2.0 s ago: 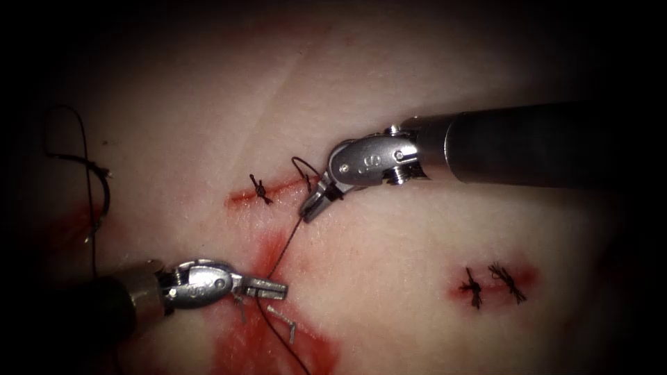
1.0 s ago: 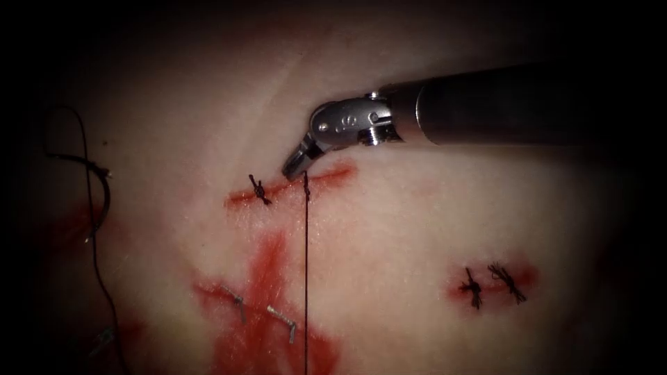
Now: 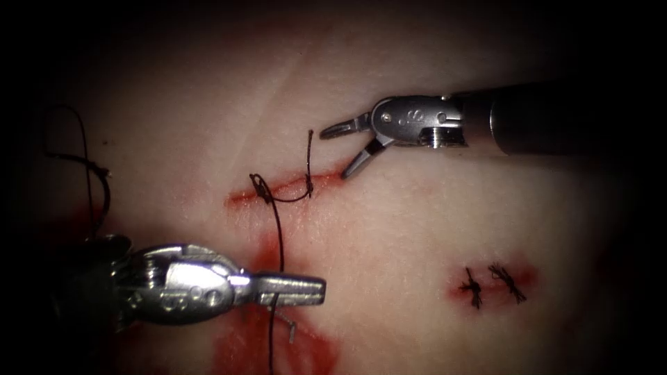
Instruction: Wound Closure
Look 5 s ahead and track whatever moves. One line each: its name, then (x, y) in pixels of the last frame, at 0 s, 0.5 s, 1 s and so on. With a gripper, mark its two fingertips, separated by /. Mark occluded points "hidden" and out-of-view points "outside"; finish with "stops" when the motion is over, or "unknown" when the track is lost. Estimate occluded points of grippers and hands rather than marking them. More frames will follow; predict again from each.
long black suture thread: (280, 245) (269, 239) (253, 235) (208, 214) (195, 218) (206, 218) (210, 217) (229, 218) (238, 224) (258, 232) (292, 238)
left gripper: (325, 283)/(323, 300) (301, 285)/(296, 299) (276, 280)/(268, 293) (248, 207)/(243, 218) (238, 158)/(233, 170) (244, 131)/(241, 143) (243, 120)/(240, 133) (261, 119)/(258, 130) (269, 133)/(266, 144) (281, 157)/(279, 167) (300, 177)/(301, 186)
right gripper: (321, 135)/(345, 177) (264, 139)/(274, 159) (205, 155)/(207, 164) (199, 200)/(202, 209) (213, 224)/(217, 235) (217, 196)/(220, 208) (222, 176)/(234, 212) (219, 183)/(237, 228) (236, 154)/(251, 203) (259, 124)/(269, 172) (281, 124)/(280, 157)

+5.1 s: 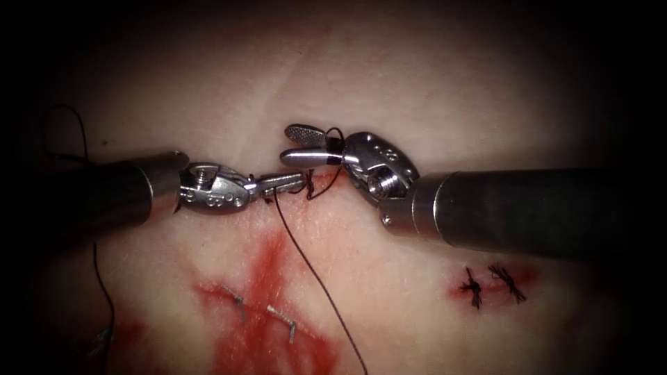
long black suture thread: (297, 237) (303, 239) (306, 240) (307, 240) (308, 240) (308, 240) (306, 239) (294, 216) (284, 179) (261, 160) (229, 146)
left gripper: (303, 177)/(304, 186) (307, 182)/(309, 190) (309, 181)/(312, 190) (309, 181)/(313, 190) (310, 181)/(313, 190) (310, 181)/(313, 190) (306, 179)/(310, 187) (266, 117)/(269, 127) (247, 40)/(250, 46) (240, 0)/(242, 1) outside
right gripper: (286, 131)/(280, 157) (301, 127)/(283, 155) (314, 123)/(289, 147) (317, 123)/(292, 145) (315, 125)/(290, 147) (316, 129)/(293, 149) (306, 135)/(303, 140) (301, 151)/(297, 156) (308, 167)/(304, 174) (314, 179)/(310, 186) (312, 196)/(308, 203)

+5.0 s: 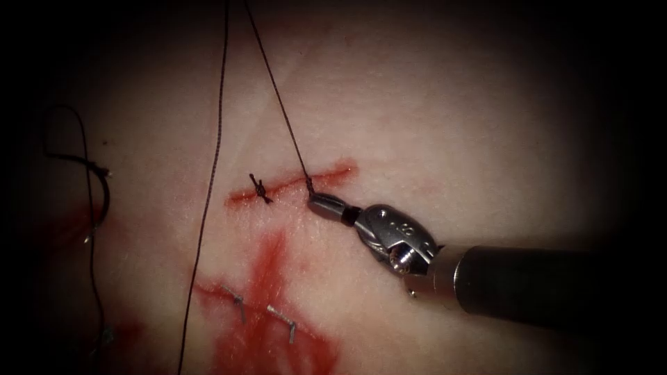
long black suture thread: (229, 146) (223, 146) (226, 146) (237, 149) (266, 159) (262, 167) (252, 165) (250, 165) (249, 165) (251, 159) (248, 166)
left gripper: outside outside outside outside outside outside (263, 0)/(267, 0) (262, 0)/(267, 0) (261, 0)/(265, 0) (268, 0)/(272, 0) (278, 0)/(283, 8)
right gripper: (312, 196)/(308, 203) (315, 196)/(311, 204) (321, 200)/(317, 207) (325, 199)/(317, 213) (336, 187)/(315, 226) (311, 161)/(290, 202) (294, 141)/(272, 181) (281, 140)/(260, 180) (272, 138)/(252, 179) (260, 142)/(255, 153) (293, 130)/(272, 167)

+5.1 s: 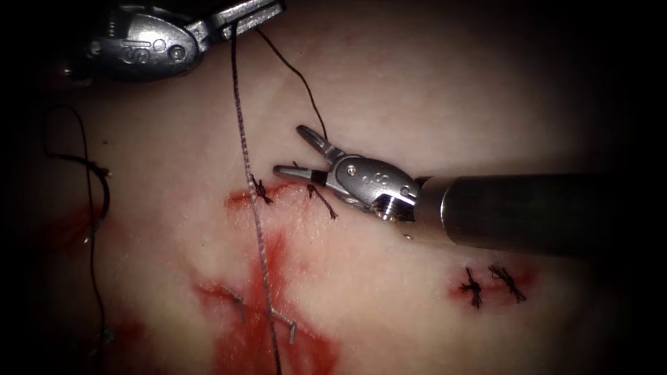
long black suture thread: (248, 167) (313, 185) (379, 203) (444, 221) (441, 234) (437, 247) stops
left gripper: (279, 0)/(285, 9) (338, 98)/(342, 108) (397, 197)/(400, 207) (456, 295)/(457, 306) (434, 285)/(428, 331) (411, 275)/(399, 355) (356, 219)/(358, 293) (333, 179)/(337, 229) (341, 185)/(340, 222) (342, 198)/(342, 215) (332, 200)/(333, 207)
right gripper: (298, 128)/(274, 170) (363, 108)/(339, 149) (429, 89)/(405, 127) (494, 69)/(470, 106) (485, 70)/(460, 109) (476, 71)/(450, 112) (448, 87)/(426, 132) (427, 100)/(408, 147) (420, 103)/(401, 151) (411, 108)/(394, 157) (383, 129)/(376, 177)

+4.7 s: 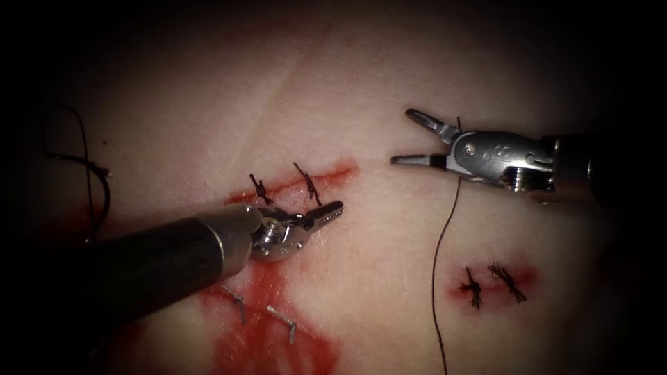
left gripper: (341, 204)/(342, 210) (327, 197)/(327, 205) (319, 194)/(319, 204) (317, 195)/(317, 205) (312, 198)/(312, 207) (312, 195)/(312, 205) (307, 193)/(307, 202) (306, 196)/(306, 206) (307, 201)/(307, 210) (307, 205)/(307, 215) (307, 210)/(307, 220)
right gripper: (406, 111)/(391, 160) (367, 140)/(365, 189) (321, 162)/(328, 209) (288, 171)/(297, 216) (273, 176)/(282, 220) (263, 179)/(273, 223) (253, 177)/(265, 220) (251, 177)/(263, 219) (251, 176)/(263, 218) (250, 176)/(263, 218) (253, 191)/(258, 207)

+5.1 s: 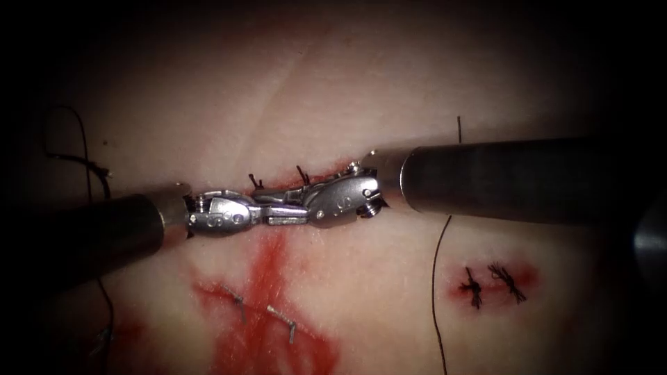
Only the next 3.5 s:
left gripper: (306, 211)/(306, 221) (285, 222)/(285, 231) (263, 117)/(264, 126) (251, 105)/(252, 112) (230, 119)/(241, 159) (190, 131)/(206, 183) (198, 158)/(208, 205) (218, 189)/(221, 228)
right gripper: (253, 195)/(256, 204) (271, 160)/(269, 207) (325, 127)/(322, 177) (341, 117)/(337, 167) (335, 124)/(331, 174) (334, 125)/(331, 176) (345, 138)/(345, 190) (357, 154)/(362, 207)

